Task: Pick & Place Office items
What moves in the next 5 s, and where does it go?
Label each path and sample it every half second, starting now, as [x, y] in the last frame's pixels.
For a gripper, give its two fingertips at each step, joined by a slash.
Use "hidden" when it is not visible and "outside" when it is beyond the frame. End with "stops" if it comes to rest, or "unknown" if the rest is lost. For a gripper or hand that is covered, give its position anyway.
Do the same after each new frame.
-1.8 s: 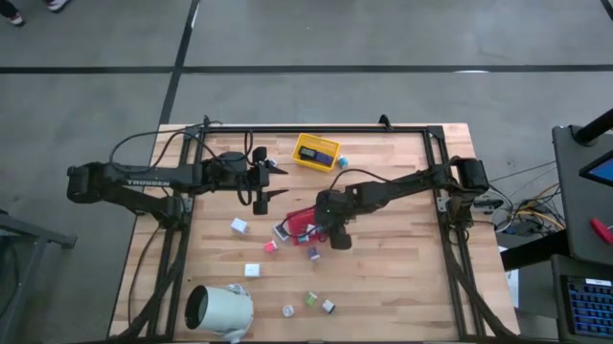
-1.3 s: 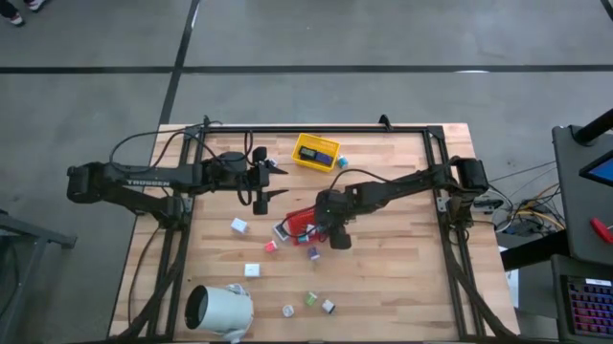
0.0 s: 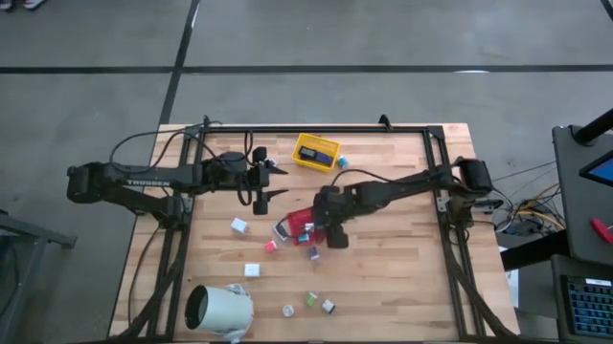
robot's left gripper: [288, 174]/[288, 190] [288, 173]/[289, 189] [289, 184]/[288, 200] [271, 191]/[271, 208] [265, 194]/[265, 210] [267, 195]/[268, 211] [269, 188]/[272, 203] [272, 176]/[277, 190] [272, 165]/[279, 177] [270, 159]/[277, 169] [265, 161]/[273, 171]
robot's right gripper: [322, 230]/[320, 219] [335, 261]/[332, 249] [335, 280]/[331, 267] [336, 282]/[329, 268] [360, 263]/[354, 249] [373, 253]/[367, 239] stops

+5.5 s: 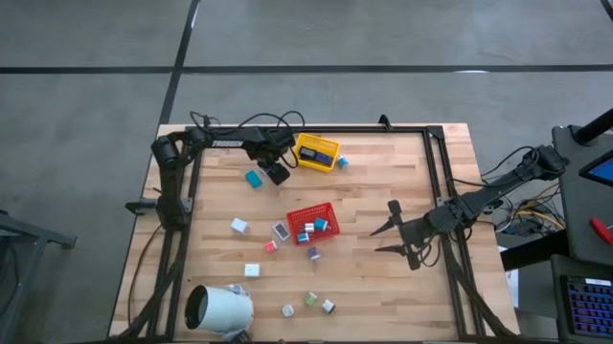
white and grey rectangular stamp: hidden hidden hidden hidden hidden [306, 150] [310, 145] [314, 140] [317, 139] [319, 142] [316, 147]
robot's left gripper: [266, 162]/[273, 171] [268, 163]/[272, 169] [270, 163]/[273, 168] [275, 160]/[279, 166] [287, 153]/[290, 159] [306, 147]/[309, 154] [317, 143]/[320, 150] [319, 136]/[321, 142] [318, 136]/[321, 142] [319, 142]/[322, 148] [316, 146]/[319, 151]

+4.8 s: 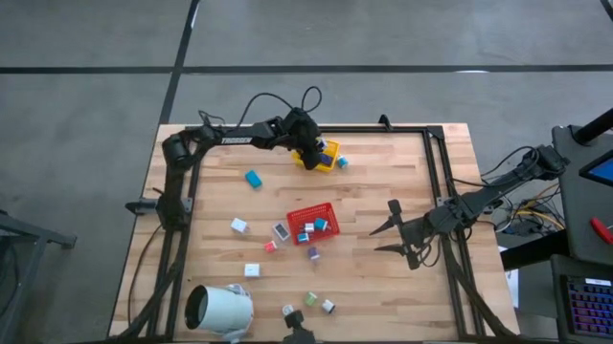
robot's left gripper: [319, 144]/[321, 150] [314, 147]/[317, 152] [314, 147]/[317, 152] [313, 147]/[317, 155] [320, 142]/[324, 152] [327, 136]/[330, 148] [306, 143]/[308, 156] [283, 165]/[284, 179] [281, 181]/[281, 195] stops
robot's right gripper: [374, 249]/[370, 235] [374, 249]/[370, 235] [374, 249]/[370, 235] [374, 249]/[370, 235] [374, 249]/[370, 235] [374, 249]/[370, 235] [374, 249]/[370, 235] [375, 247]/[372, 233] [371, 250]/[367, 236] [344, 228]/[345, 216] [338, 205]/[342, 193]

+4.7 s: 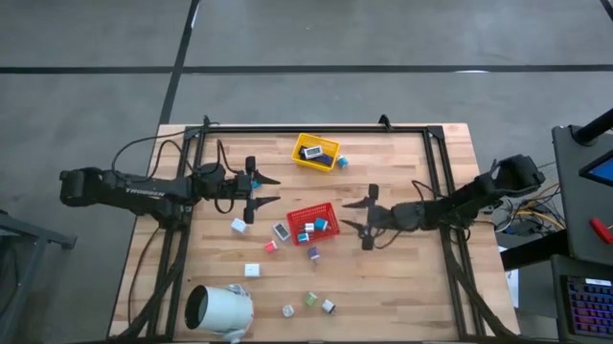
robot's right gripper: [340, 219]/[342, 206] [339, 194]/[343, 184] [338, 184]/[344, 175] [341, 178]/[348, 170] [343, 175]/[350, 167] [341, 167]/[347, 160] [336, 161]/[343, 154] [334, 162]/[340, 155] [335, 163]/[341, 156] stops

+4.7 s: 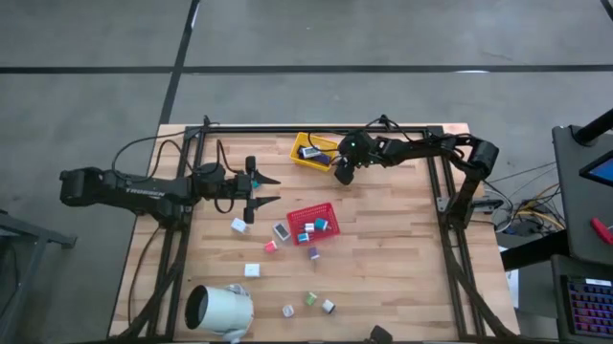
small teal and white stamp: [342, 161] [341, 162] [340, 162] [338, 162] [336, 162] [335, 164] [334, 167] [332, 174] [330, 180] hidden [324, 179]
robot's right gripper: [337, 165]/[342, 158] [337, 166]/[342, 159] [339, 169]/[344, 161] [337, 171]/[341, 163] [337, 168]/[339, 163] [337, 172]/[339, 166] [337, 174]/[338, 169] [333, 184]/[334, 178] [331, 190]/[331, 184] [323, 187]/[323, 181] [317, 186]/[318, 180]

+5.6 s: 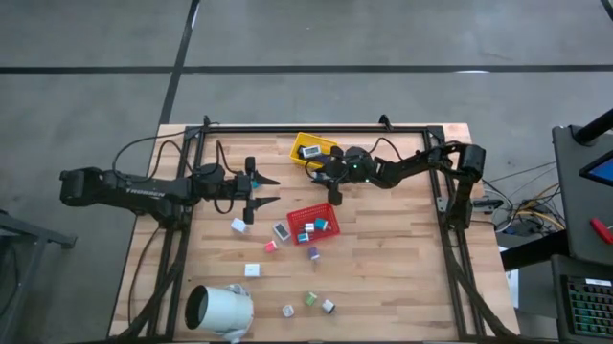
small teal and white stamp: [318, 176] [318, 183] [319, 191] [319, 200] [321, 205] [318, 214] [315, 220] [319, 218] [323, 218] stops
robot's right gripper: [311, 181]/[312, 174] [311, 181]/[311, 174] [313, 190]/[312, 183] [319, 207]/[316, 200] [320, 210]/[316, 204] [318, 219]/[315, 213] [316, 225]/[312, 220] [321, 223]/[317, 217] [325, 224]/[322, 218] stops

